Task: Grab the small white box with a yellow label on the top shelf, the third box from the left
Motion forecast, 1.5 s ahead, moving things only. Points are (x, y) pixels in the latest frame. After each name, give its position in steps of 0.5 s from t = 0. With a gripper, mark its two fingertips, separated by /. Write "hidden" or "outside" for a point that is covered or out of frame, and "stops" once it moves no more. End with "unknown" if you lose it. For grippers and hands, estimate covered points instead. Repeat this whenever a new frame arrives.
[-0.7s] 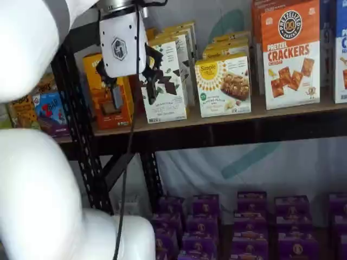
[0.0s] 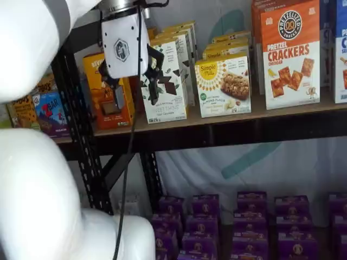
gripper: (122, 106)/(153, 103) (141, 103)/(171, 97) (165, 92)/(194, 85) (181, 84)/(211, 77)

